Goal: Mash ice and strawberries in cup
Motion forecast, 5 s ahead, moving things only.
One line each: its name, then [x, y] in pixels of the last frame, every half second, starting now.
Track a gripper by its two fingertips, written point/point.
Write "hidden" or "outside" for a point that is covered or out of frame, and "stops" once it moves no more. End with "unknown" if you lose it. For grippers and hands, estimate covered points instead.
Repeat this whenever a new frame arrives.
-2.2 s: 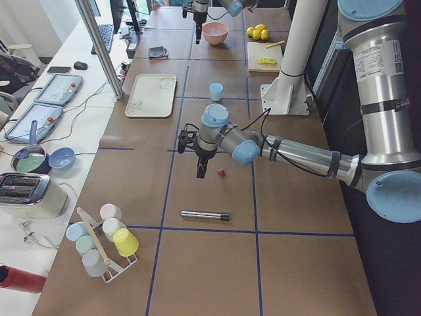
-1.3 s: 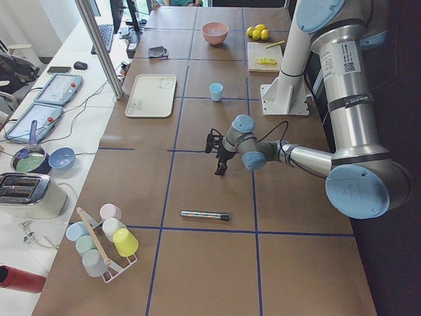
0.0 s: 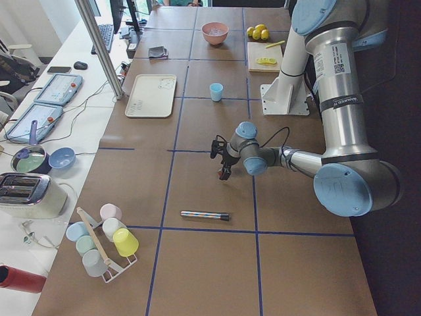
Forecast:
red strawberry: [222, 173] [222, 173] [222, 166] [223, 159] [221, 138] [215, 102] [216, 86] [216, 81] [216, 82] hidden hidden
robot's left gripper: [221, 178]/[223, 164] [221, 178]/[223, 165] [221, 176]/[222, 170] [222, 171]/[223, 166] [219, 143]/[220, 138] [215, 101]/[214, 97] [216, 84]/[215, 79] [215, 83]/[214, 79] [216, 84]/[215, 80] stops
robot's right gripper: [199, 3]/outside [199, 3]/outside [199, 3]/outside [198, 3]/outside [200, 2]/outside [204, 0]/outside [208, 1]/outside stops

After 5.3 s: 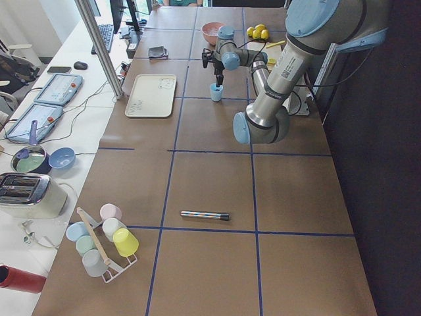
robot's left gripper: [218, 86]/[216, 75] [215, 91]/[215, 80] [208, 102]/[209, 91] [202, 128]/[204, 115] [204, 162]/[208, 146] [207, 194]/[210, 176] [203, 211]/[206, 193] [195, 215]/[198, 197] [189, 220]/[192, 202] [189, 223]/[192, 205] [190, 225]/[193, 206]

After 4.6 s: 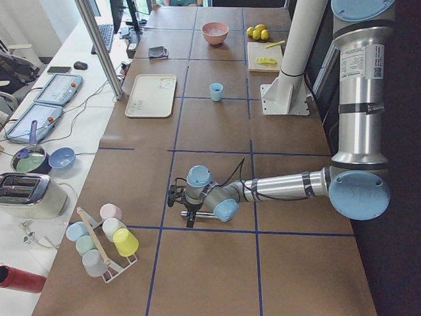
steel muddler with black tip: [205, 215] [205, 215] [205, 215] [205, 215] [205, 215] [205, 215] [205, 215] [200, 198] [190, 174] [181, 145] [182, 112]
robot's left gripper: [190, 224]/[193, 205] [190, 225]/[193, 206] [190, 224]/[192, 205] [190, 223]/[192, 205] [191, 223]/[193, 205] [191, 223]/[193, 207] [191, 219]/[192, 213] [190, 209]/[191, 203] [176, 172]/[178, 167] [152, 126]/[155, 121] [155, 85]/[158, 80]

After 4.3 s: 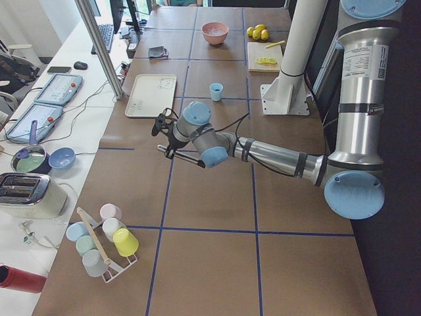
steel muddler with black tip: [181, 157] [181, 123] [182, 90] [184, 64] [193, 65] [199, 66] [203, 68] [208, 70] [210, 71] [210, 72] [210, 74]
robot's left gripper: [160, 143]/[163, 137] [151, 97]/[154, 92] [166, 69]/[169, 65] [174, 53]/[178, 50] [182, 57]/[186, 53] [192, 61]/[195, 57] [199, 63]/[202, 59] [202, 63]/[205, 59] [202, 62]/[206, 59] [203, 64]/[207, 61] [205, 67]/[208, 63]

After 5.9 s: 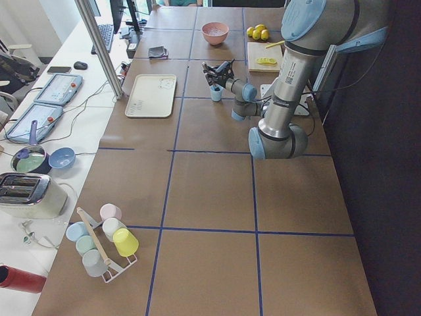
steel muddler with black tip: [211, 78] [210, 72] [207, 67] [199, 64] hidden hidden hidden [193, 161] [199, 175] [204, 188] [206, 197]
robot's left gripper: [204, 70]/[208, 67] [204, 69]/[207, 66] [201, 58]/[205, 54] [192, 52]/[196, 49] [174, 72]/[177, 68] [167, 109]/[169, 103] [173, 142]/[173, 136] [181, 161]/[180, 155] [188, 178]/[188, 172] [190, 193]/[191, 187] [192, 206]/[193, 200]

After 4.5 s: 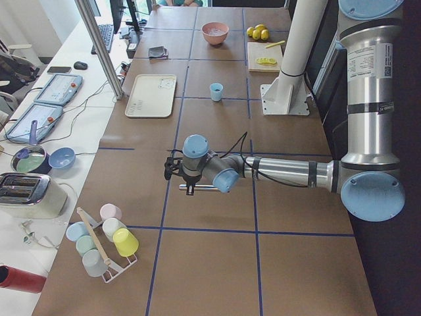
steel muddler with black tip: [204, 188] [206, 197] [209, 206] [209, 209] [210, 210] [210, 212] [210, 214] stops
robot's left gripper: [190, 192]/[191, 186] [192, 205]/[193, 199] [195, 212]/[195, 206] [197, 213]/[198, 208] [196, 214]/[197, 209] [196, 215]/[197, 209] [194, 218]/[197, 205] [189, 213]/[194, 195] [178, 209]/[186, 189] [182, 230]/[186, 206] [182, 233]/[186, 208]

